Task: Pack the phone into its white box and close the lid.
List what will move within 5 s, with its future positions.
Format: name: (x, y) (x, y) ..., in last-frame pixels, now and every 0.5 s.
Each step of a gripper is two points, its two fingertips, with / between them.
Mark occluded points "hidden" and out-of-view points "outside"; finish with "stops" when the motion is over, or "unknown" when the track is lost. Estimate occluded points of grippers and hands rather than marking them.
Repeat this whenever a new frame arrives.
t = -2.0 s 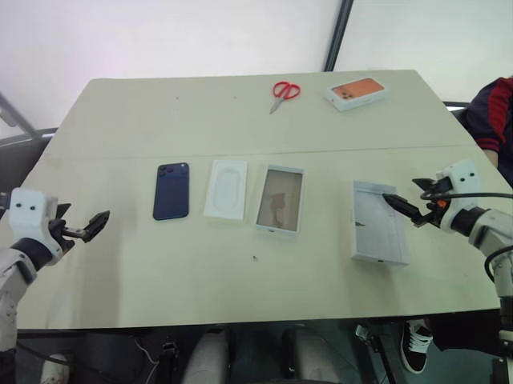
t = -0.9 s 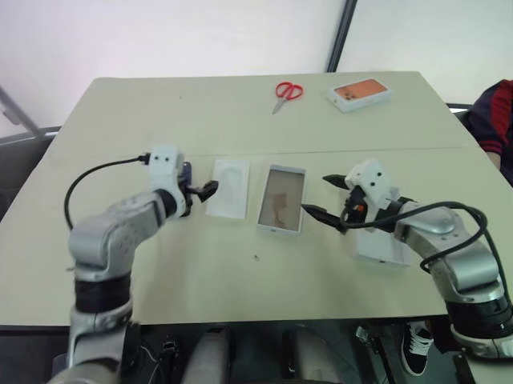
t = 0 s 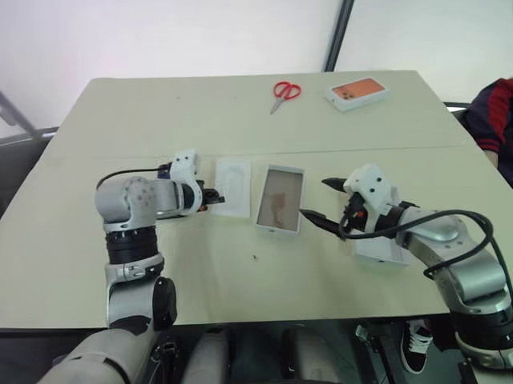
white insert tray: (232, 187) (224, 158) (286, 183) (282, 190) (279, 196) stops
left gripper: (224, 198)/(222, 201) (211, 163)/(209, 168) (270, 185)/(267, 191) (256, 181)/(248, 188) (243, 178)/(228, 185) (223, 188)/(196, 182) (222, 212)/(199, 196) (221, 235)/(201, 210) (213, 232)/(191, 208) (200, 219)/(175, 200) (206, 230)/(181, 209)
right gripper: (299, 210)/(321, 181) (305, 211)/(325, 181) (313, 207)/(334, 177) (306, 204)/(324, 177) (299, 201)/(314, 178) (288, 191)/(295, 182) (285, 190)/(290, 183) (281, 190)/(284, 185) (275, 198)/(277, 194) (271, 207)/(273, 204) (275, 240)/(278, 223)

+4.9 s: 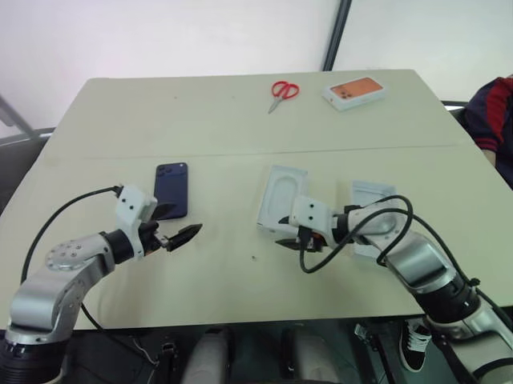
white insert tray: (282, 198) (281, 199) (271, 208) (269, 210) (269, 210) (269, 210) (269, 210) (269, 210) (269, 210) (271, 210) (274, 210)
dark blue phone: (172, 191) (172, 191) (172, 191) (172, 191) (172, 191) (176, 190) (185, 186) (184, 184) (183, 183) (223, 179) (254, 193)
white box base: (282, 200) (281, 202) (272, 210) (270, 211) (270, 211) (270, 211) (270, 211) (270, 211) (270, 211) (271, 211) (274, 211)
left gripper: (203, 224)/(176, 205) (218, 256)/(200, 225) (212, 255)/(193, 226) (176, 217)/(160, 210) (159, 191)/(147, 200) (184, 193)/(173, 200) (196, 190)/(189, 195) (193, 193)/(187, 198) (190, 197)/(186, 202) (229, 198)/(225, 203) (259, 211)/(255, 216)
right gripper: (275, 242)/(278, 222) (277, 233)/(279, 228) (271, 249)/(271, 229) (241, 220)/(242, 208) (202, 201)/(204, 198) (193, 207)/(194, 204) (196, 207)/(197, 204) (200, 205)/(201, 202) (203, 203)/(204, 200) (256, 187)/(258, 184) (294, 186)/(295, 183)

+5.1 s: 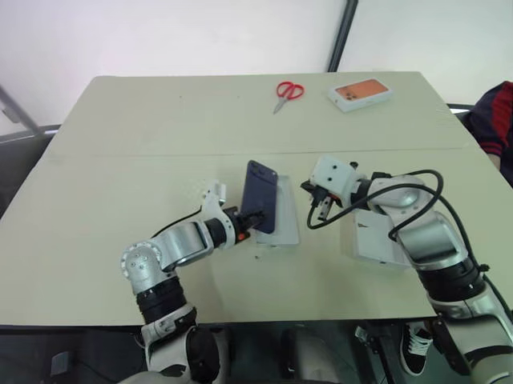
dark blue phone: (260, 197) (271, 199) (272, 206) (272, 209) (270, 210) (270, 210) (285, 210) (308, 212) (321, 218) (330, 221) (327, 222)
white box base: (275, 211) (277, 211) (275, 211) (274, 211) (271, 211) (271, 211) (286, 212) (308, 214) (321, 219) (330, 222) (327, 222)
white box lid with blue phone picture: (379, 222) (379, 222) (379, 222) (379, 222) (379, 222) (379, 222) (383, 224) (389, 227) (393, 228) stops
left gripper: (264, 214)/(261, 219) (276, 216)/(271, 221) (268, 221)/(263, 227) (258, 224)/(254, 230) (211, 201)/(196, 194) (242, 215)/(238, 213) (264, 217)/(263, 215) (286, 218)/(285, 216) (300, 223)/(299, 222) (308, 227)/(307, 225) (298, 224)/(297, 223)
right gripper: (301, 186)/(301, 184) (300, 186)/(301, 184) (299, 185)/(300, 183) (299, 184)/(300, 181) (301, 186)/(302, 184) (303, 205)/(304, 202) (306, 216)/(307, 213) (326, 223)/(327, 220) (340, 228)/(341, 224) (349, 231)/(350, 227) (352, 227)/(363, 216)

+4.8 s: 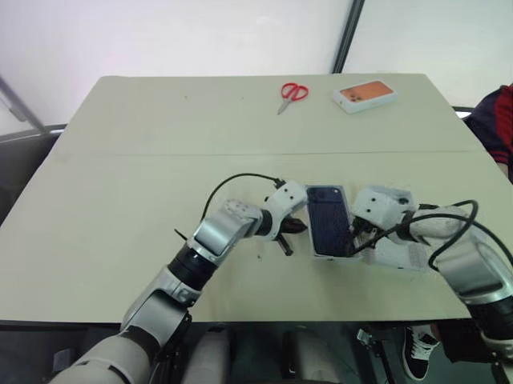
white box lid with blue phone picture: (397, 228) (391, 226) (387, 215) (339, 200) (277, 200) (293, 213) (309, 219) (317, 222) (320, 219) (324, 216) (325, 217)
left gripper: (308, 228)/(307, 226) (282, 218)/(281, 217) (273, 224)/(272, 223) (255, 217)/(254, 216) (244, 200)/(243, 199) (276, 204)/(276, 203) (297, 196)/(296, 195) (283, 187)/(282, 185) (290, 196)/(289, 194) (296, 204)/(296, 203) (299, 213)/(298, 212)
right gripper: (350, 231)/(352, 225) (355, 222)/(380, 203) (359, 216)/(372, 211) (320, 205)/(326, 208) (266, 197)/(270, 200) (302, 185)/(307, 188) (332, 186)/(348, 181) (349, 198)/(359, 192) (350, 208)/(356, 203) (351, 218)/(353, 214) (351, 222)/(351, 218)

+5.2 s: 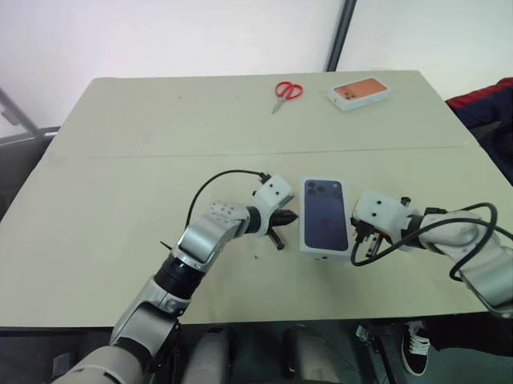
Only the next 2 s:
left gripper: (298, 217)/(297, 215) (300, 218)/(299, 217) (291, 217)/(290, 215) (310, 206)/(309, 204) (318, 202)/(317, 201)
right gripper: (350, 222)/(351, 218) (351, 226)/(352, 223) (360, 224)/(361, 222) (346, 245)/(347, 243) (341, 254)/(342, 252)

